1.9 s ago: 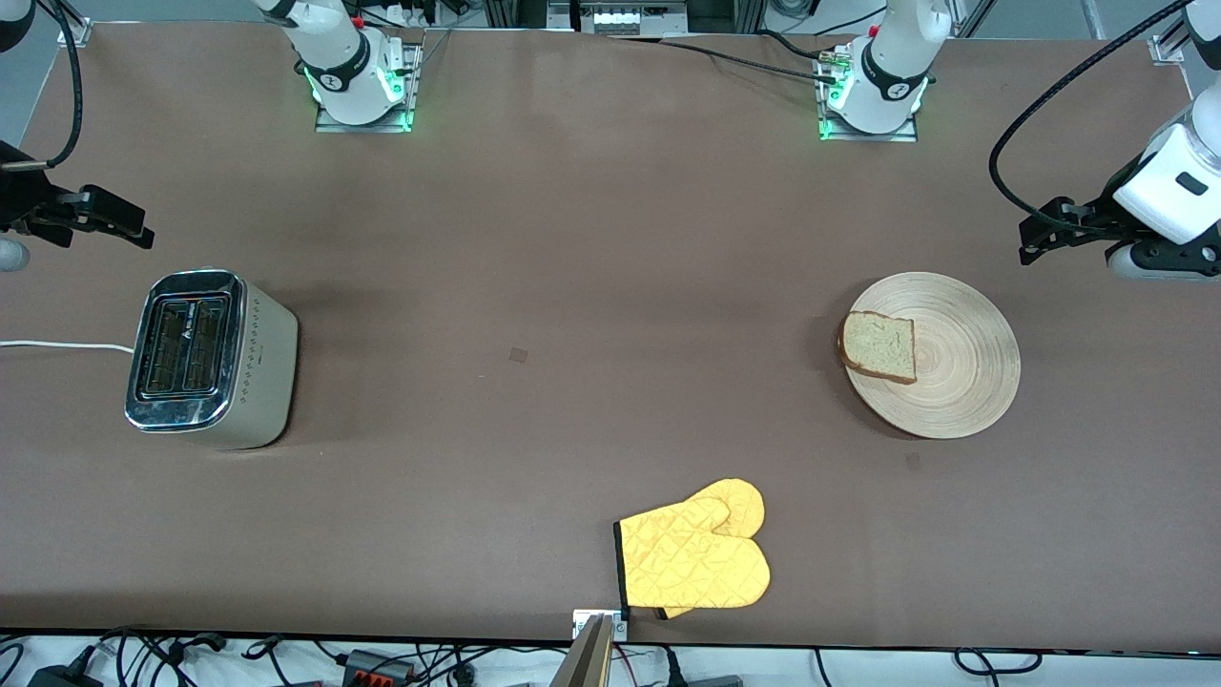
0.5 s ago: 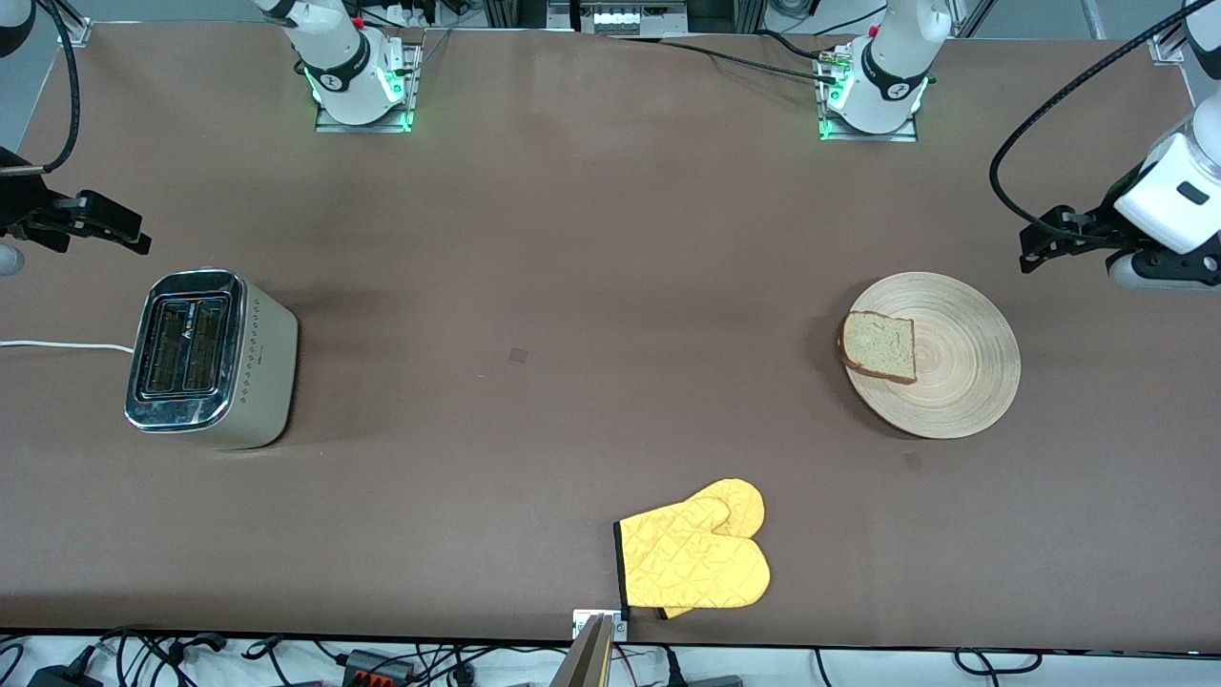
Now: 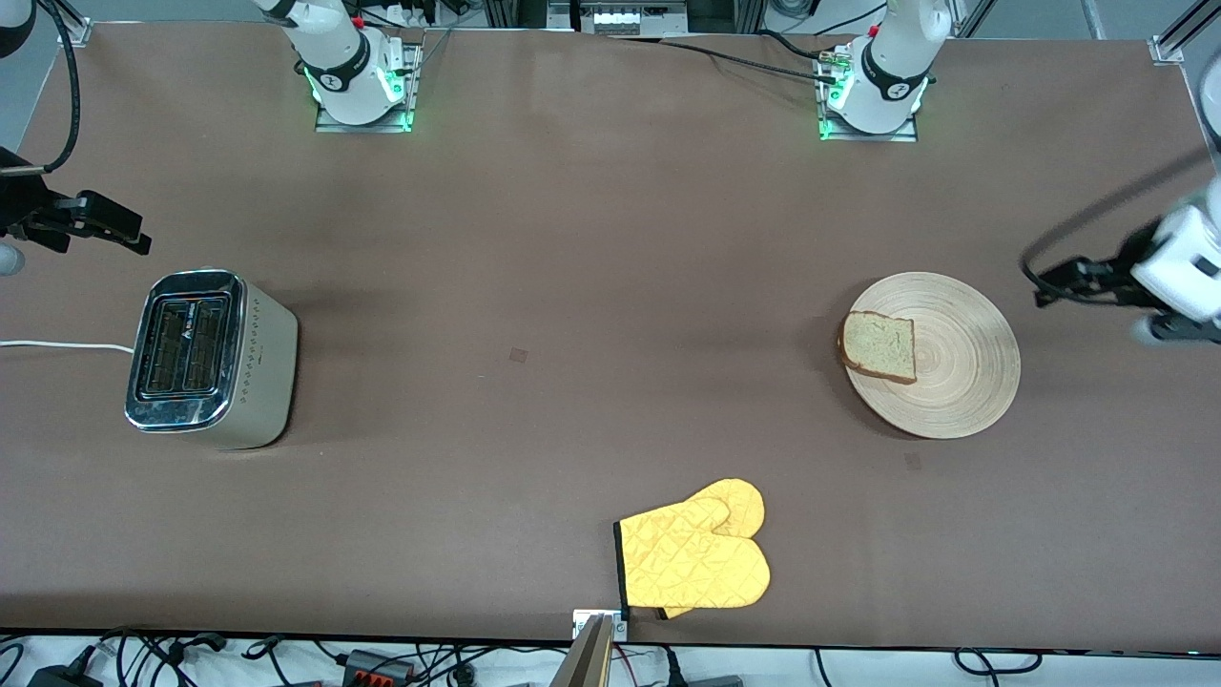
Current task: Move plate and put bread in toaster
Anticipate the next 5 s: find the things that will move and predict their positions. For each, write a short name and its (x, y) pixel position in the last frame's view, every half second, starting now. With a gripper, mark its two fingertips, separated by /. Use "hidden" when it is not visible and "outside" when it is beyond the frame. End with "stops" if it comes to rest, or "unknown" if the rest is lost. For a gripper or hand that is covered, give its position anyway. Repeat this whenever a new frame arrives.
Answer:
round wooden plate: (931, 355) (931, 355) (931, 355) (931, 355) (931, 355) (923, 344) (881, 353) (797, 358) (703, 357) (642, 354) (630, 351)
slice of bread: (878, 345) (878, 345) (878, 345) (878, 345) (878, 345) (868, 331) (823, 337) (739, 346) (646, 349) (588, 346) (578, 342)
robot's left gripper: (1039, 299)/(1113, 298) (1085, 348)/(1141, 346) (1092, 361)/(1121, 368) (1032, 355)/(1045, 366) (997, 345)/(1002, 354) (988, 339)/(989, 340) (964, 341)/(964, 342) (824, 365)/(825, 366) (742, 344)/(744, 344) (695, 332)/(697, 333) (717, 346)/(730, 353)

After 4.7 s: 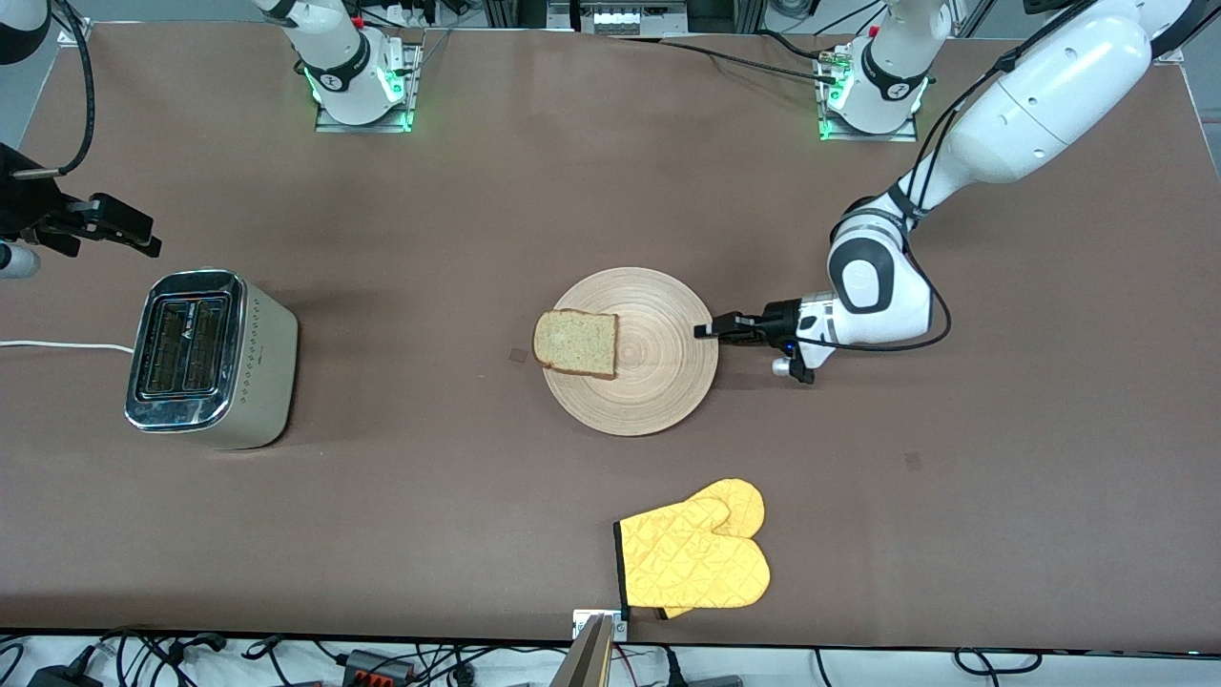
robot's left gripper: (695, 333)/(701, 336) (754, 346)/(773, 363) (858, 353)/(887, 381) (913, 343)/(967, 368) (954, 329)/(1023, 344) (1006, 314)/(1083, 325) (1043, 329)/(1122, 335) (1044, 331)/(1123, 337) (1051, 334)/(1131, 339) stops
robot's right gripper: (80, 250)/(154, 250) (107, 253)/(179, 252) (246, 289)/(310, 281) (399, 320)/(458, 316) (488, 328)/(540, 331) (515, 341)/(560, 351) (528, 336)/(571, 349) (526, 337)/(568, 350) (536, 341)/(561, 349) (549, 347)/(555, 348) (537, 344)/(541, 345)

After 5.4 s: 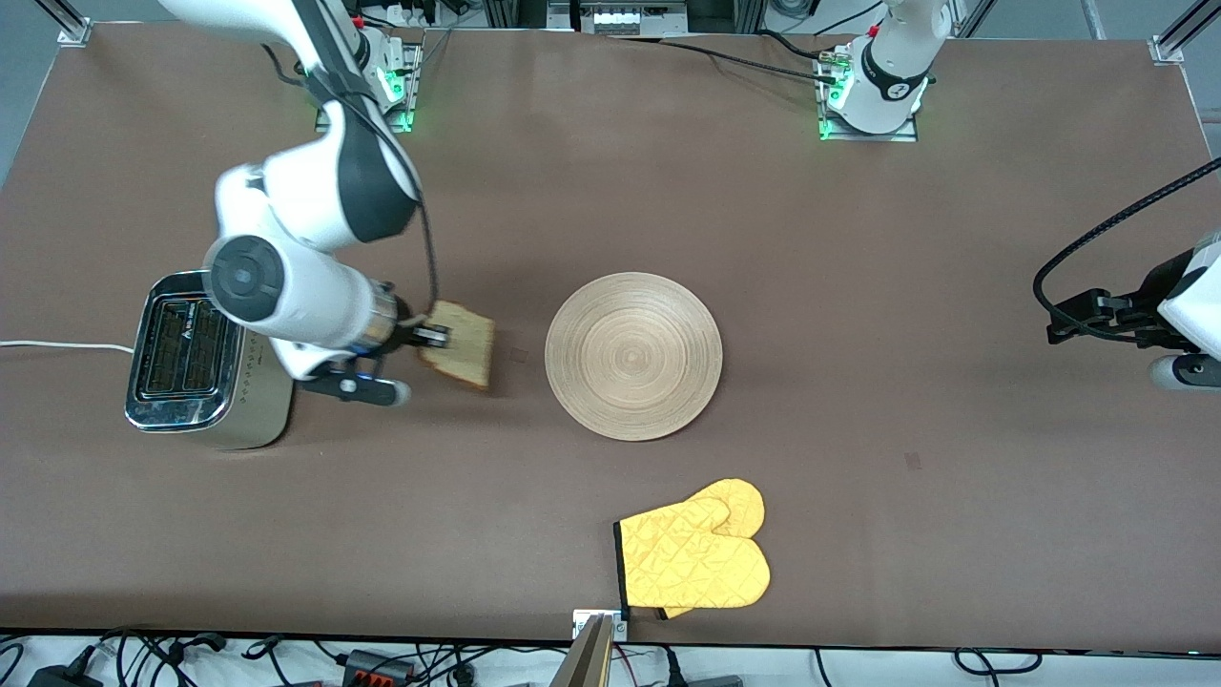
slice of bread: (456, 345) (300, 333) (181, 334) (162, 326) (168, 328) (174, 336) (183, 337) (192, 337) stops
robot's left gripper: (1054, 335)/(1135, 339) (1053, 334)/(1134, 338) (1058, 288)/(1142, 287) (1027, 258)/(1106, 257) (1027, 259)/(1104, 256) (1035, 260)/(1112, 256) stops
robot's right gripper: (425, 338)/(430, 339) (253, 329)/(260, 330) (132, 329)/(140, 330) (121, 323)/(128, 324) (129, 326)/(136, 327) (135, 334)/(142, 335) (150, 336)/(157, 337) (167, 340)/(176, 341) (139, 340)/(196, 347) (114, 318)/(190, 325) (127, 304)/(200, 308)

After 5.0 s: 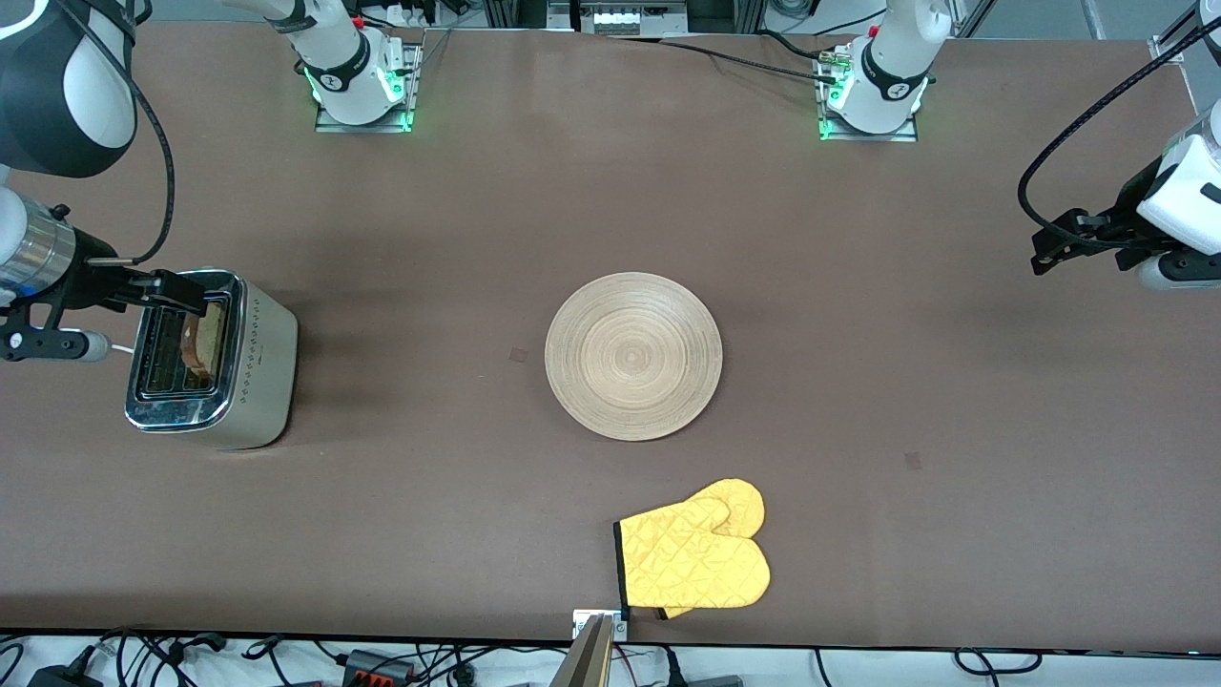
robot's right gripper: (127, 304)/(200, 308) (150, 299)/(220, 302) (100, 316)/(170, 318) (69, 310)/(144, 312) (75, 270)/(149, 272) (85, 238)/(158, 240) (81, 240)/(155, 241) (84, 236)/(158, 237) stops

